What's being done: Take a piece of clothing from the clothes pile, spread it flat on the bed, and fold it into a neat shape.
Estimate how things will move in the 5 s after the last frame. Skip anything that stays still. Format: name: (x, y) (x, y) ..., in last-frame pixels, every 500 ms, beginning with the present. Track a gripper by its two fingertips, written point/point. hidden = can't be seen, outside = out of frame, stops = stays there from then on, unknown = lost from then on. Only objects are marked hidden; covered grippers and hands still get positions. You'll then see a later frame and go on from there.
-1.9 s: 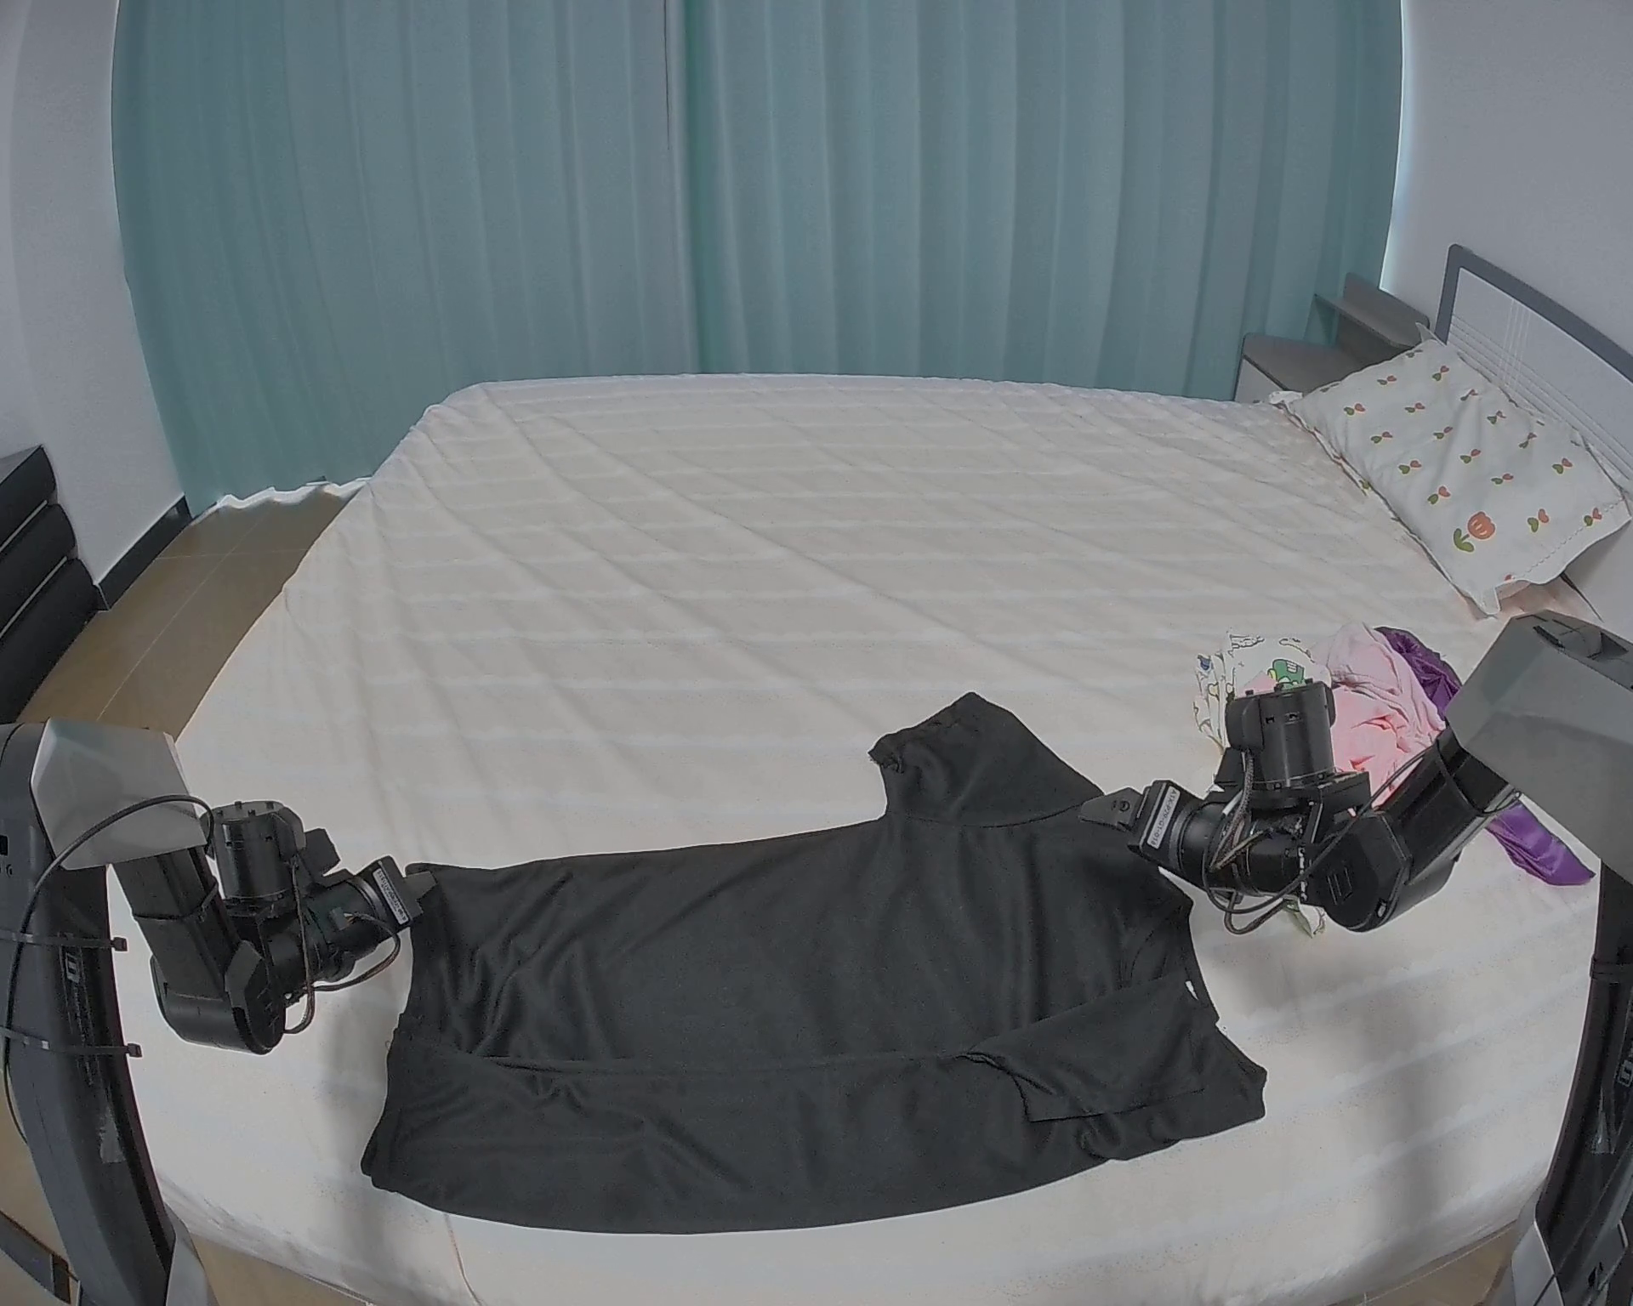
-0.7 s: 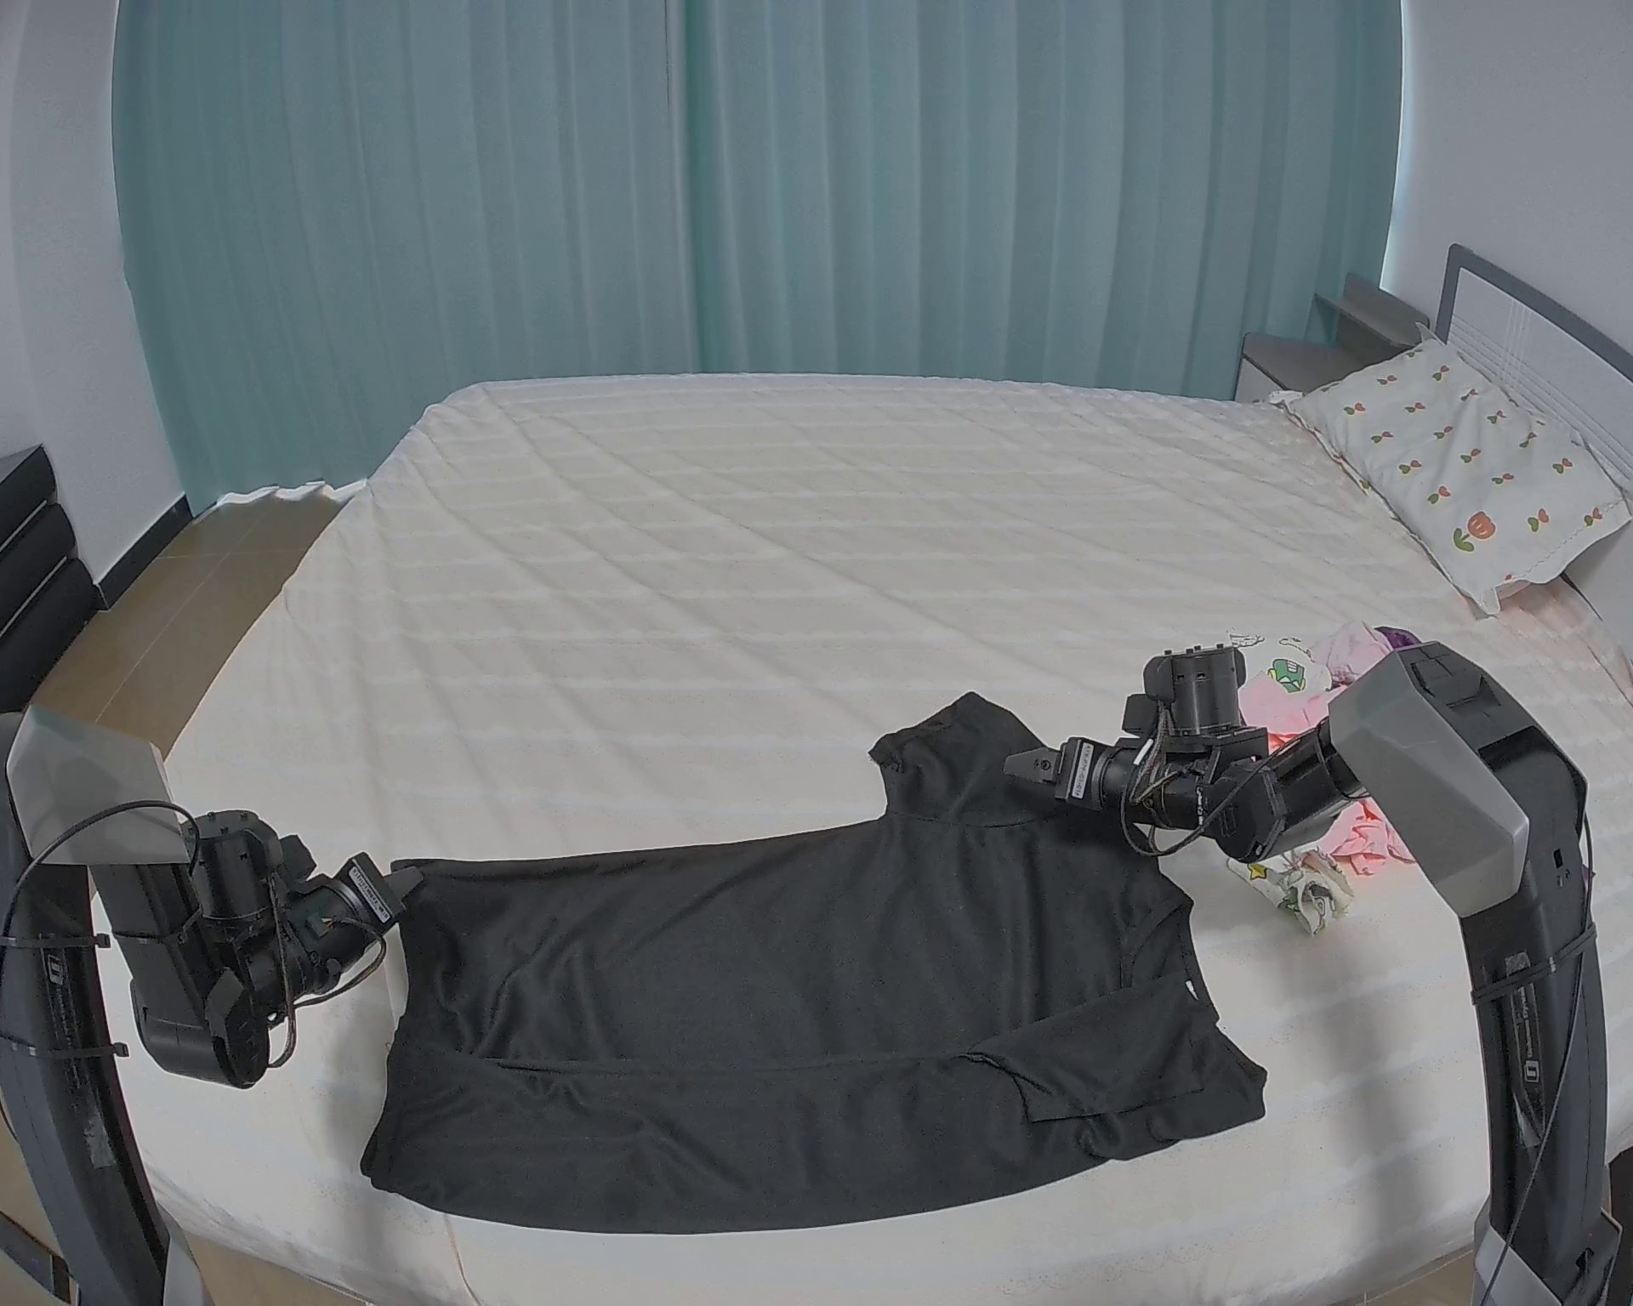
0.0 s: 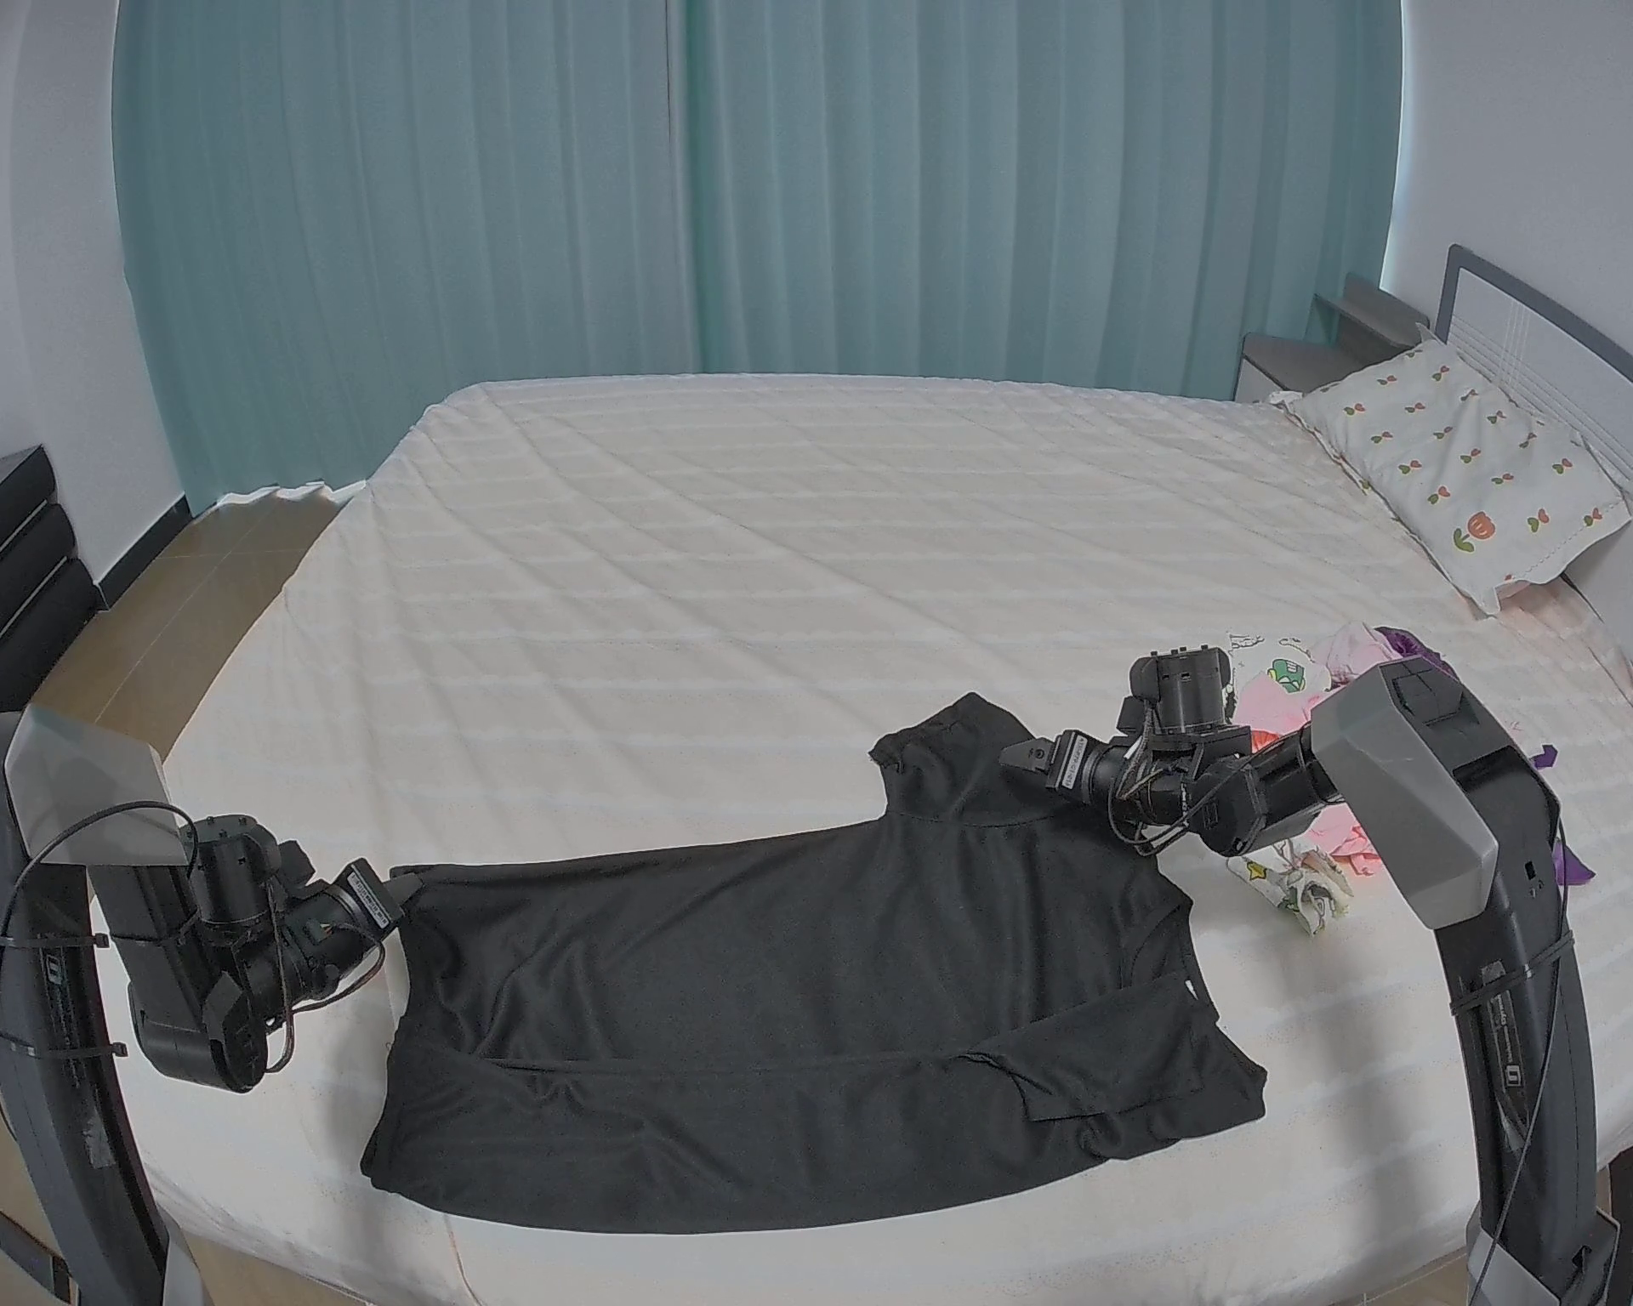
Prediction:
black T-shirt: (814, 1000) (814, 999) (811, 993) (808, 989) (805, 988) (802, 988) (802, 1000) (803, 1022) (804, 1044) (810, 1055) (812, 1056)
robot's left gripper: (415, 884)/(418, 881) (413, 881)/(416, 878) (403, 859)/(407, 855) (386, 844)/(389, 841) (379, 844)/(382, 841) (371, 867)/(374, 864) (360, 855)/(363, 852) (357, 866)/(360, 863) (364, 922)/(368, 919) (384, 995)/(388, 993) (359, 1046)/(432, 1017)
robot's right gripper: (1008, 758)/(1085, 792) (1059, 777)/(1064, 779) (1086, 753)/(1091, 756) (1110, 718)/(1115, 720) (1108, 748)/(1113, 750) (1124, 739)/(1129, 741) (1117, 713)/(1122, 715) (1127, 752)/(1132, 755) (1142, 834)/(1148, 835) (1143, 903)/(1149, 903) (1105, 916)/(1187, 916)

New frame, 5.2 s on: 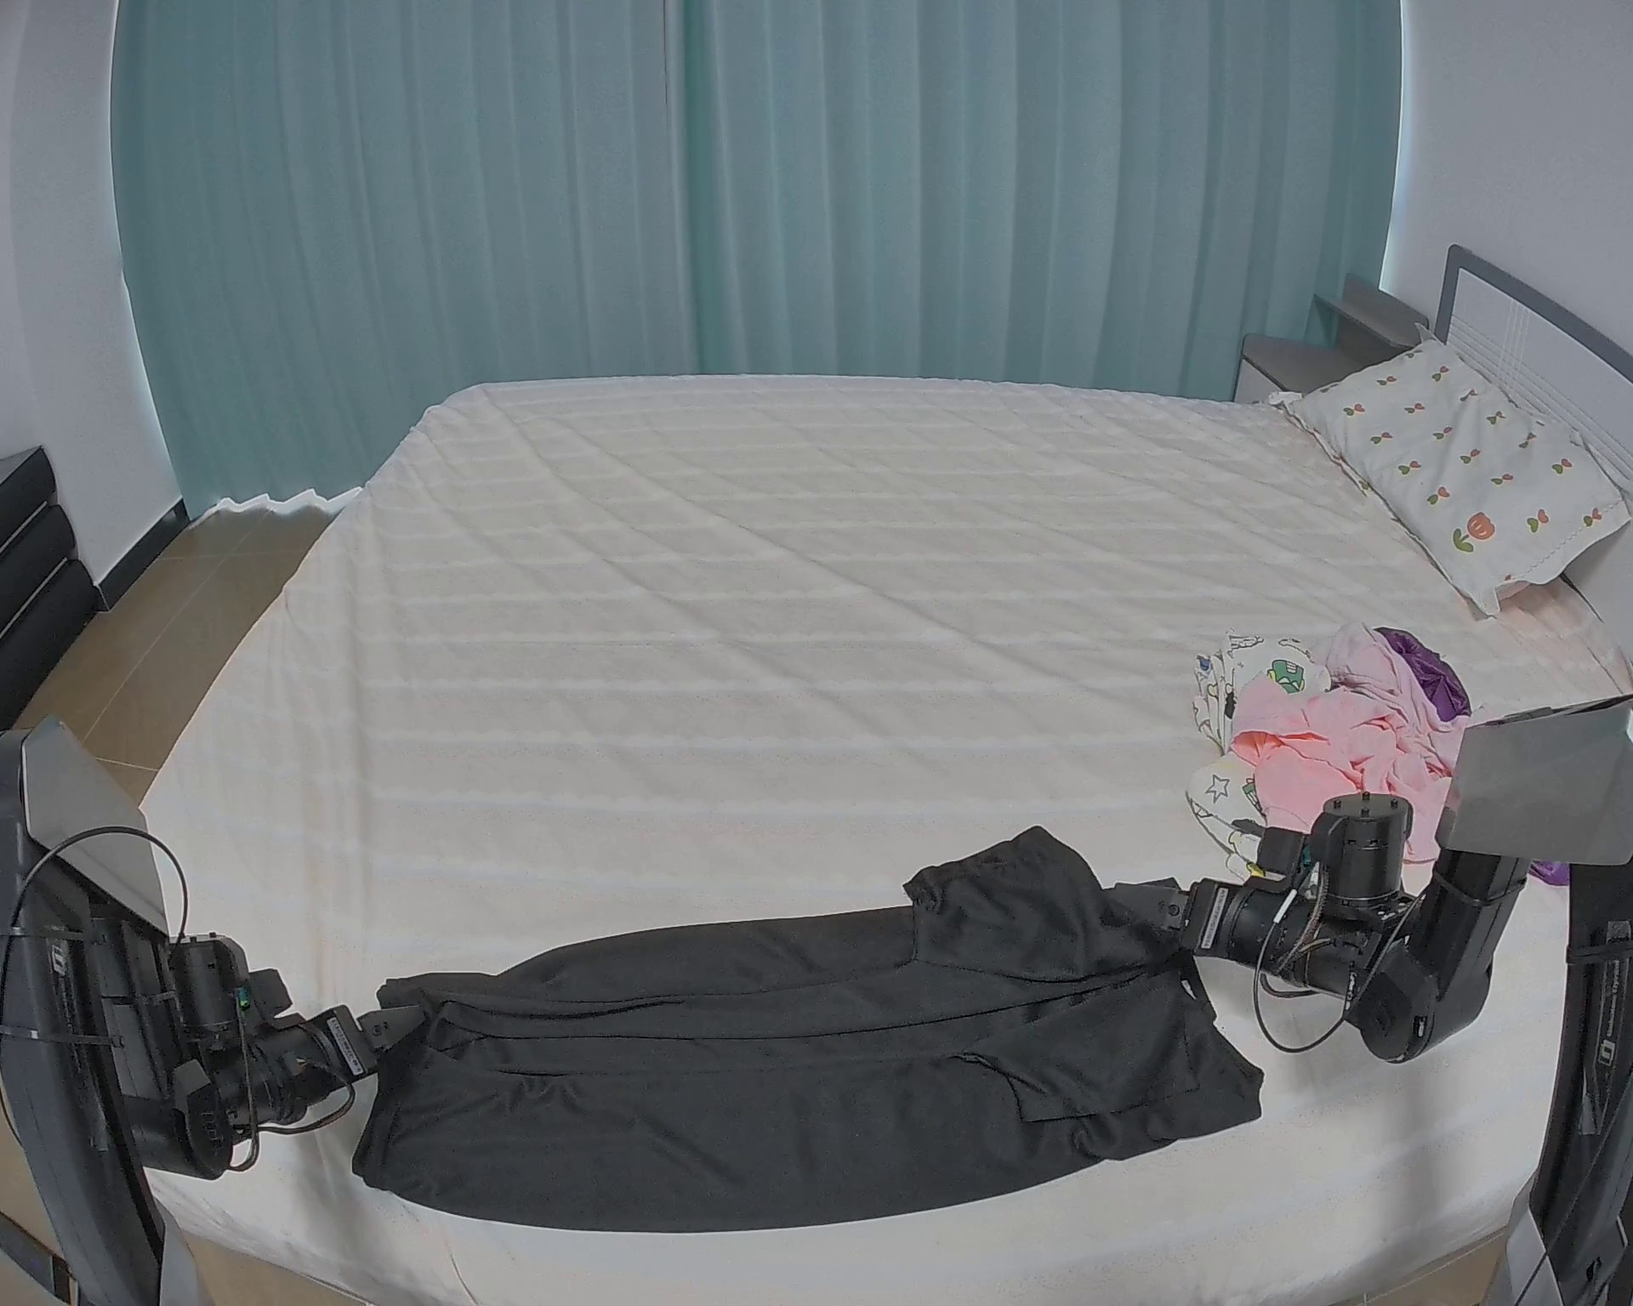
robot's left gripper: (347, 1054)/(417, 1021) (313, 1003)/(354, 932) (360, 1003)/(404, 929) (366, 1018)/(411, 945) (368, 1026)/(413, 953) (363, 1025)/(409, 952) (360, 1002)/(409, 929) (363, 1044)/(424, 975) (384, 1047)/(424, 1006) (391, 1008)/(394, 1005) (356, 1043)/(394, 1021)
robot's right gripper: (1121, 886)/(1196, 899) (1115, 848)/(1185, 872) (1042, 882)/(1118, 906) (1098, 926)/(1103, 927) (1119, 951)/(1124, 952) (1097, 976)/(1154, 981) (1142, 931)/(1213, 955) (1164, 935)/(1232, 982) (1157, 951)/(1226, 997) stops

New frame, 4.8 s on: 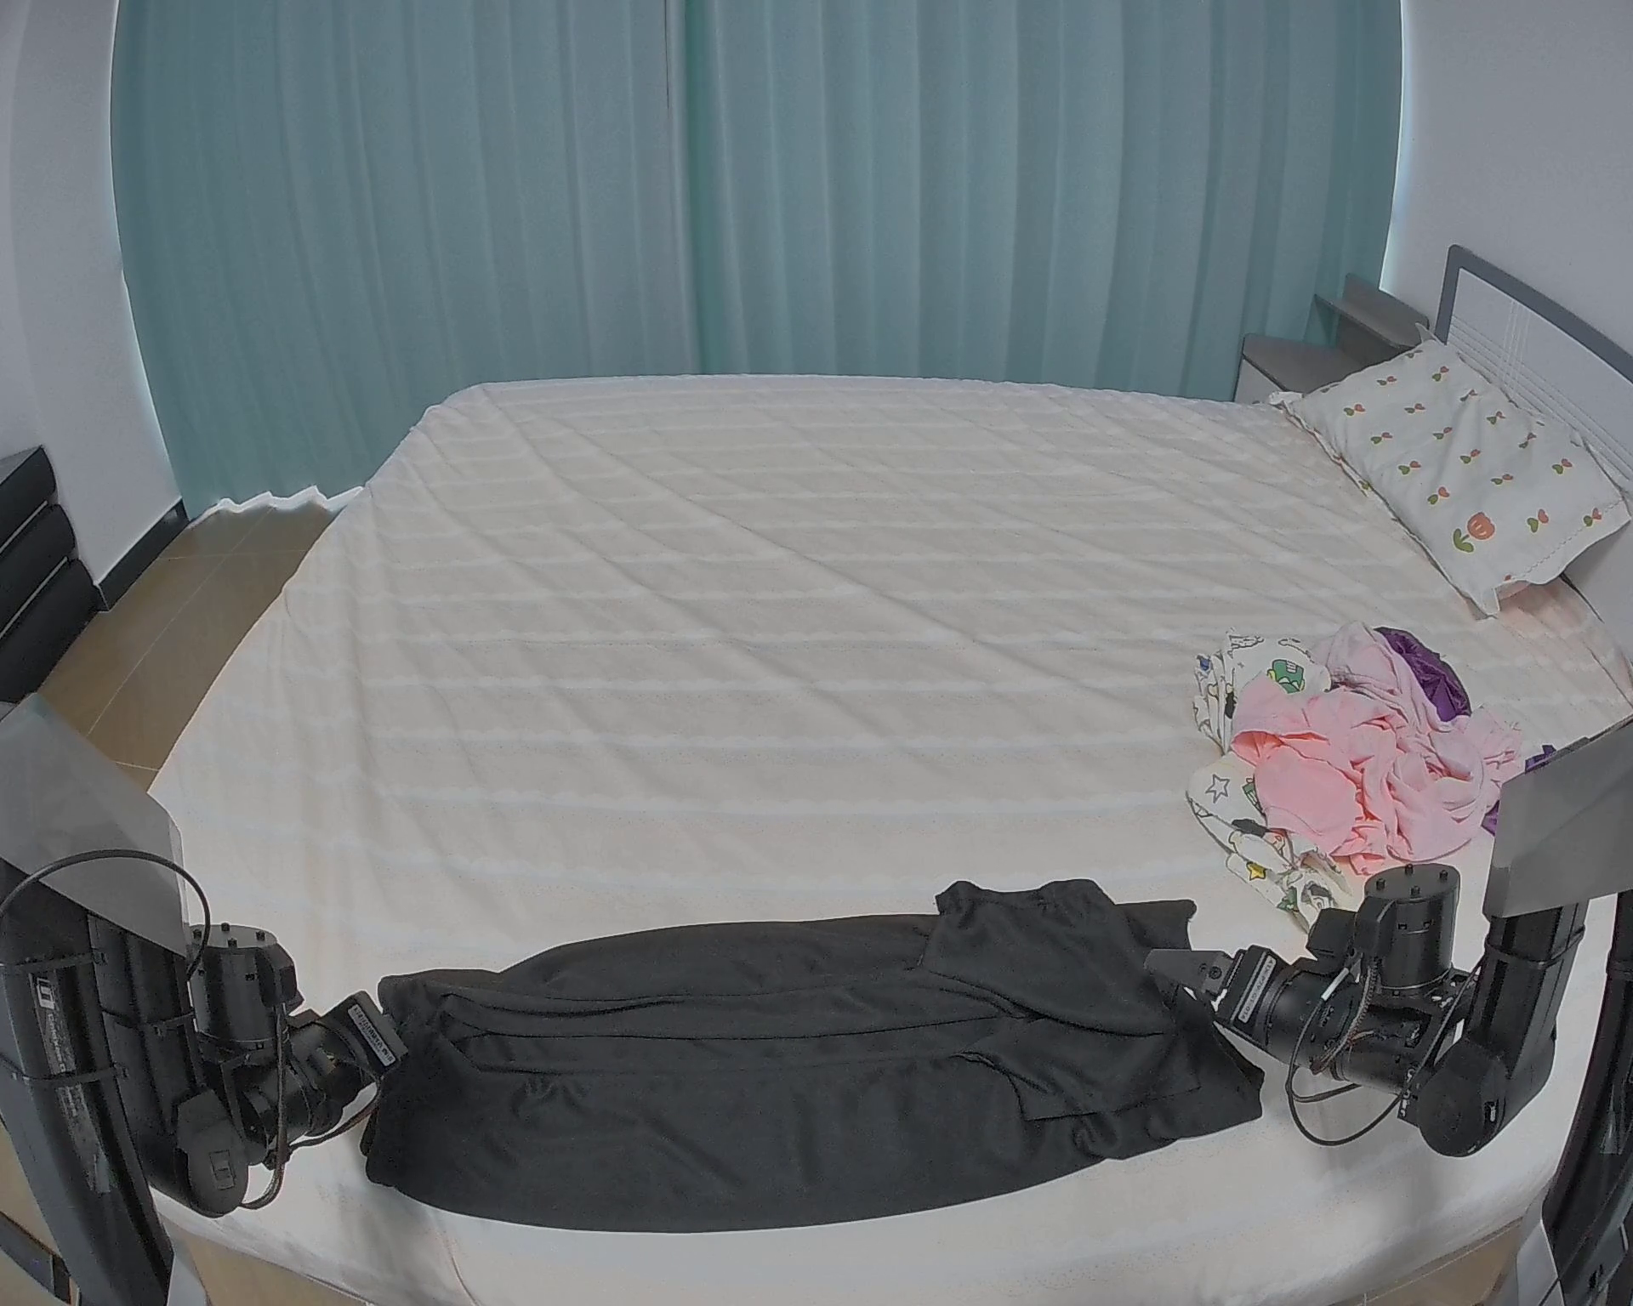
robot's left gripper: (386, 1028)/(391, 1025) (333, 1049)/(411, 994) (374, 1018)/(424, 980) (382, 974)/(386, 971) (372, 916)/(375, 912) (363, 914)/(367, 910) stops
robot's right gripper: (1154, 956)/(1223, 1001) (1154, 959)/(1223, 1005) (1155, 960)/(1224, 1006) (1152, 961)/(1222, 1006) (1149, 959)/(1219, 1003) (1167, 927)/(1237, 974) (1103, 984)/(1180, 1029) (1075, 1006)/(1153, 1052) (1055, 984)/(1135, 1034) (1093, 981)/(1129, 1006) (1124, 928)/(1129, 932)

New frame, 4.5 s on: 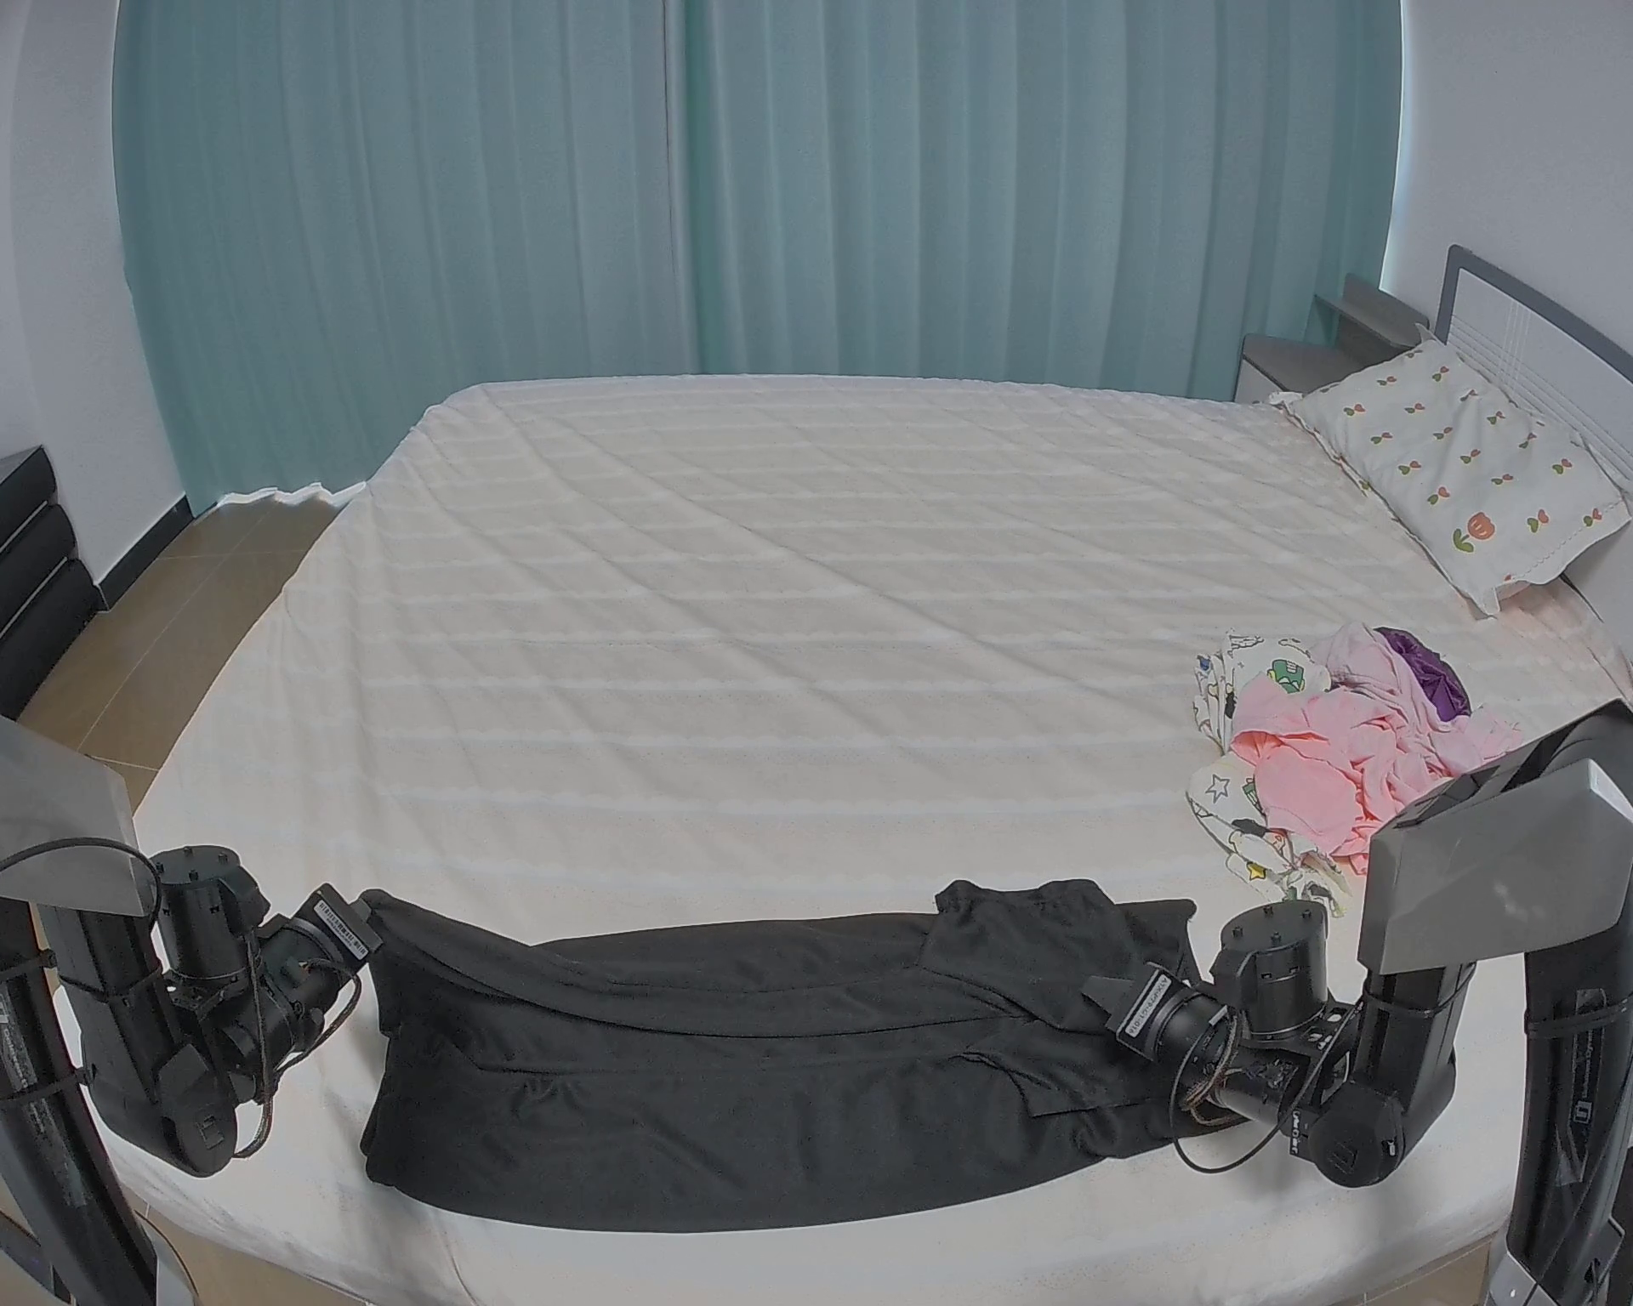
robot's left gripper: (361, 913)/(365, 909) (359, 908)/(362, 904) (341, 867)/(344, 863) (351, 957)/(355, 953) (368, 1010)/(371, 1006) (358, 1056)/(404, 1009) (319, 1034)/(376, 958) (336, 952)/(395, 873) (392, 1001)/(457, 927) (400, 1023)/(466, 950) (400, 1033)/(466, 961)
robot's right gripper: (1093, 981)/(1129, 1006) (1124, 928)/(1129, 932) (1137, 782)/(1141, 787) (1143, 914)/(1148, 918) (1145, 958)/(1150, 962) (1118, 958)/(1171, 992) (1157, 904)/(1226, 962) (1160, 895)/(1227, 956) (1119, 891)/(1184, 952) (1145, 953)/(1152, 959) (1165, 978)/(1169, 981)

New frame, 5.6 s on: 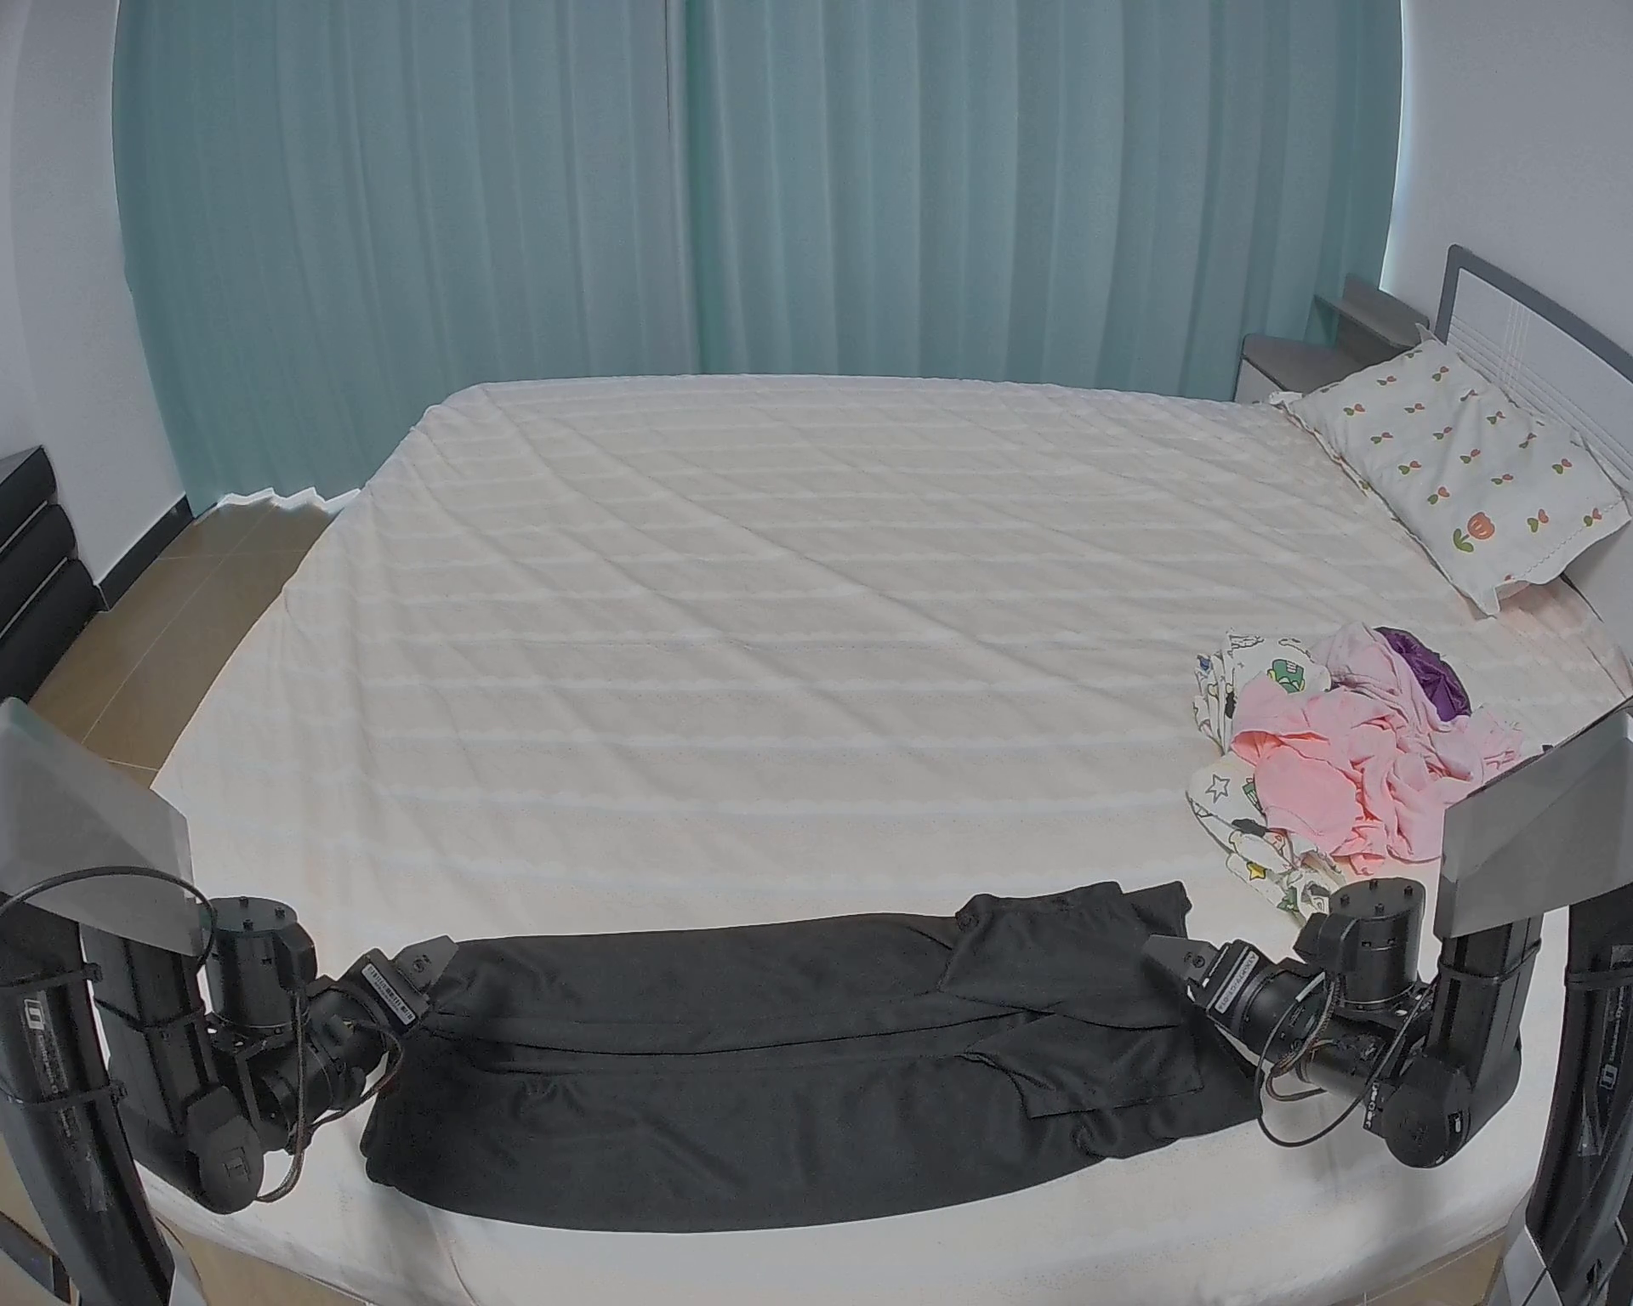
black T-shirt: (806, 1061) (806, 1058) (806, 1041) (804, 1005) stops
robot's left gripper: (379, 1014)/(451, 947) (356, 1032)/(446, 988) (354, 1049)/(443, 1004) (371, 1079)/(460, 1035) (384, 1087)/(438, 1058) (393, 1094)/(399, 1091) (354, 1111)/(426, 1077) (337, 1050)/(411, 984) (338, 1041)/(411, 974) (342, 942)/(406, 866) (393, 915)/(463, 845)
robot's right gripper: (1154, 941)/(1223, 995) (1169, 931)/(1237, 987) (1168, 935)/(1236, 990) (1165, 939)/(1233, 993) (1164, 941)/(1233, 995) (1164, 942)/(1233, 996) (1166, 944)/(1235, 998) (1139, 966)/(1211, 1017) (1152, 949)/(1227, 999) (1178, 914)/(1249, 968) (1170, 932)/(1243, 984)

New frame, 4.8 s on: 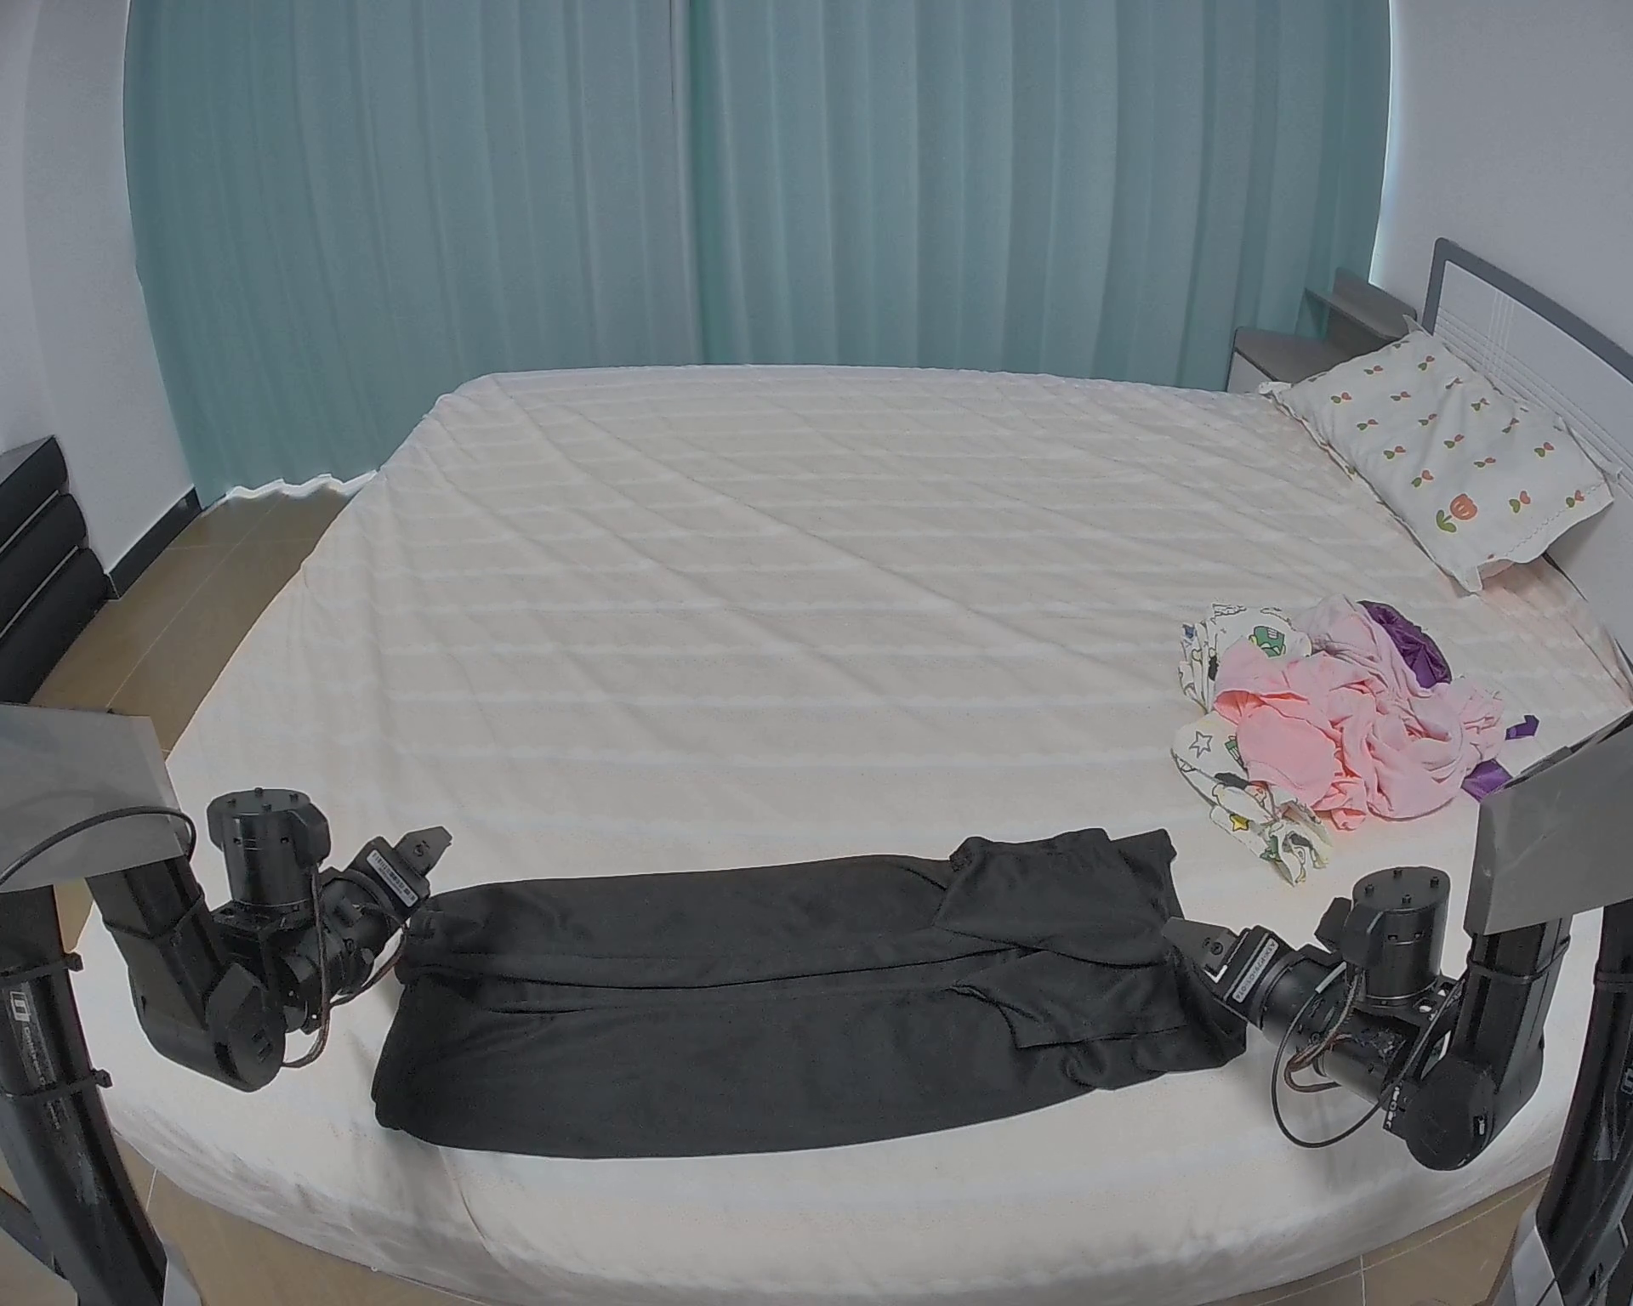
robot's left gripper: (376, 912)/(445, 838) (415, 928)/(466, 886) (416, 920)/(420, 916) (400, 927)/(408, 919) (369, 938)/(442, 874) (389, 953)/(474, 924) (397, 975)/(484, 954) (406, 974)/(495, 955) (409, 953)/(501, 936) (408, 968)/(495, 948) (429, 973)/(507, 951)

